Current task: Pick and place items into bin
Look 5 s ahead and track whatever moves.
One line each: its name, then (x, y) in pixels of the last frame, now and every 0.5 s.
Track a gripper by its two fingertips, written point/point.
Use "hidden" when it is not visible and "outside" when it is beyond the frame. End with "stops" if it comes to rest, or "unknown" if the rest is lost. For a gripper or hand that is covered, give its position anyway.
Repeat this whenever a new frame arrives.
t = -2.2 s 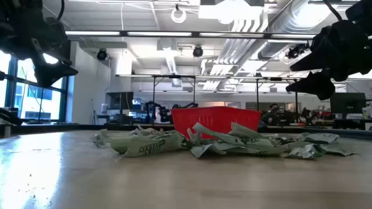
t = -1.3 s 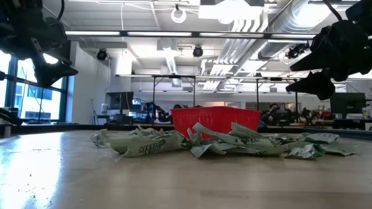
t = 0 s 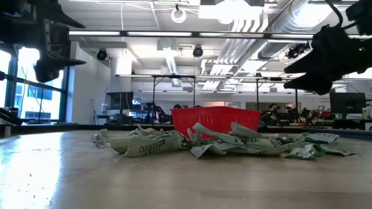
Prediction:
crumpled green sweetener packet: (282, 138) (282, 138) (282, 138) (282, 138) (282, 138) (282, 137) (282, 137) (271, 128) (226, 91) hidden hidden
robot's left gripper: (86, 64)/(86, 27) (91, 65)/(95, 30) (91, 69)/(96, 37) (83, 84)/(92, 54) (80, 87)/(88, 56) (76, 88)/(85, 56) (73, 93)/(82, 62) (73, 93)/(82, 62) (75, 93)/(85, 64) (76, 93)/(86, 64) (86, 35)/outside
robot's right gripper: (284, 71)/(283, 85) (287, 15)/(284, 42) (255, 26)/(266, 46) (291, 83)/(291, 84) (306, 137)/(288, 131) (284, 133)/(276, 131) (283, 138)/(275, 135) (292, 140)/(290, 139) (207, 76)/(207, 77) (229, 104)/(230, 105) (258, 63)/(255, 58)

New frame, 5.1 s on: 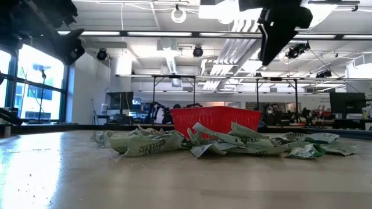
crumpled green sweetener packet: (101, 136) (101, 136) (101, 136) (101, 136) (106, 135) (162, 97) (203, 69) hidden hidden hidden hidden
robot's left gripper: (83, 33)/outside (96, 59)/(93, 14) (93, 94)/(73, 67) (109, 119)/(84, 110) (115, 144)/(102, 147) (172, 71)/(171, 70) (213, 107)/(213, 104) (163, 81)/(162, 76) (107, 96)/(107, 91) (100, 100)/(99, 93) (97, 102)/(96, 96)
robot's right gripper: (266, 65)/(263, 61) (275, 66)/(275, 65) (318, 92)/(312, 87) (335, 108)/(331, 102) (328, 105)/(323, 100) (332, 88)/(333, 86) (331, 88)/(333, 86) (308, 100)/(304, 97) (295, 116)/(298, 114) (308, 99)/(310, 106) (295, 125)/(295, 126)

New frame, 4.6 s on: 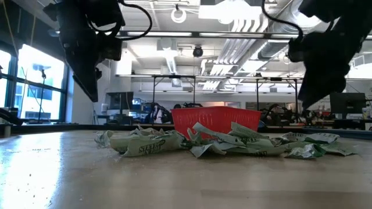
crumpled green sweetener packet: (295, 137) (295, 137) (295, 136) (244, 89) hidden hidden hidden hidden hidden hidden hidden
crumpled green sweetener packet: (144, 132) (144, 132) (144, 132) (144, 132) (144, 132) (155, 126) (180, 111) (206, 96) hidden hidden hidden
flattened green sweetener packet: (336, 150) (336, 150) (336, 150) (336, 150) (336, 150) (336, 150) (336, 150) (336, 150) (340, 150) (345, 149) (348, 150)
robot's left gripper: (97, 102)/(96, 94) (97, 102)/(96, 96) (98, 102)/(96, 96) (100, 110)/(97, 106) (132, 118)/(129, 117) (143, 135)/(132, 141) (127, 121)/(125, 122) (205, 88)/(205, 86) (186, 82)/(186, 75) (161, 75)/(156, 69) (117, 99)/(111, 94)
robot's right gripper: (298, 101)/(302, 107) (291, 130)/(292, 130) (291, 140)/(293, 140) (228, 71)/(228, 71) (227, 83)/(229, 91) (283, 84)/(276, 86) (303, 94)/(296, 94) (316, 91)/(313, 94) (339, 92)/(308, 97) (314, 150)/(317, 150) (328, 135)/(329, 135)

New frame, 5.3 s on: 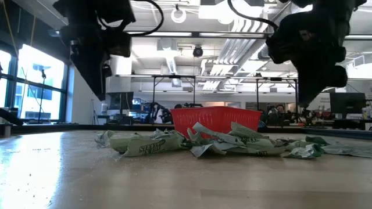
crumpled green sweetener packet: (321, 141) (321, 141) (280, 109) (239, 76) hidden hidden hidden hidden hidden hidden hidden
flattened green sweetener packet: (348, 150) (348, 150) (352, 149) (356, 149) (356, 149) (356, 149) (356, 149) (356, 149) (356, 149) (358, 146) (310, 112)
crumpled green sweetener packet: (105, 139) (105, 139) (105, 139) (105, 139) (105, 139) (103, 139) (121, 110) hidden hidden hidden hidden
robot's left gripper: (103, 101)/(100, 95) (95, 106)/(92, 101) (93, 107)/(89, 102) (98, 105)/(95, 100) (109, 103)/(104, 97) (112, 140)/(92, 144) (107, 139)/(104, 140) (224, 53)/(224, 50) (215, 70)/(219, 52) (144, 93)/(142, 88) (115, 111)/(114, 109)
robot's right gripper: (304, 106)/(305, 106) (323, 127)/(328, 131) (343, 154)/(344, 153) (238, 82)/(238, 83) (237, 80)/(239, 86) (295, 90)/(282, 88) (314, 86)/(303, 84) (323, 78)/(321, 80) (364, 106)/(356, 114) (359, 162)/(364, 158) (292, 93)/(293, 94)

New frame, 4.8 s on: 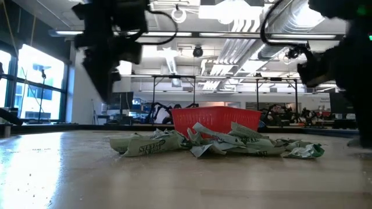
flattened green sweetener packet: (361, 143) (258, 81) hidden hidden hidden hidden hidden hidden hidden hidden hidden
crumpled green sweetener packet: (162, 133) (162, 133) (162, 133) (171, 121) (184, 103) hidden hidden hidden hidden hidden hidden
robot's left gripper: (107, 105)/(104, 102) (145, 113)/(147, 110) (161, 125)/(170, 121) (166, 136)/(171, 138) (218, 60)/(219, 57) (208, 98)/(215, 92) (126, 76)/(130, 69) (102, 80)/(111, 67) (104, 80)/(110, 68) (107, 80)/(113, 69) (110, 79)/(115, 69)
robot's right gripper: (366, 146)/(366, 146) (239, 84)/(243, 88) (248, 69)/(258, 76) (270, 78)/(281, 80) (306, 66)/(311, 66) (287, 67)/(292, 68) (250, 101)/(250, 102) (211, 124)/(210, 122) (213, 133)/(213, 133) (213, 89)/(213, 89) (223, 116)/(226, 114)

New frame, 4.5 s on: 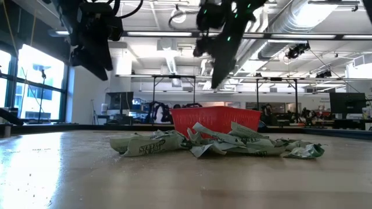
crumpled green sweetener packet: (155, 135) (155, 135) (155, 135) (155, 135) (155, 135) (155, 135) (155, 135) (148, 134) (204, 71) hidden hidden
robot's left gripper: (107, 80)/(113, 69) (110, 79)/(115, 69) (111, 79)/(115, 69) (111, 79)/(115, 69) (111, 79)/(115, 69) (134, 96)/(134, 88) (163, 126)/(153, 132) (159, 136)/(158, 136) (220, 44)/(219, 42) (202, 88)/(202, 79) (141, 88)/(136, 80)
robot's right gripper: (213, 89)/(213, 89) (223, 116)/(226, 114) (213, 126)/(219, 126) (209, 136)/(215, 135) (200, 122)/(200, 122) (228, 89)/(229, 90) (251, 69)/(253, 73) (281, 63)/(282, 65) (299, 66)/(302, 75) (327, 109)/(303, 112) (299, 145)/(277, 140)

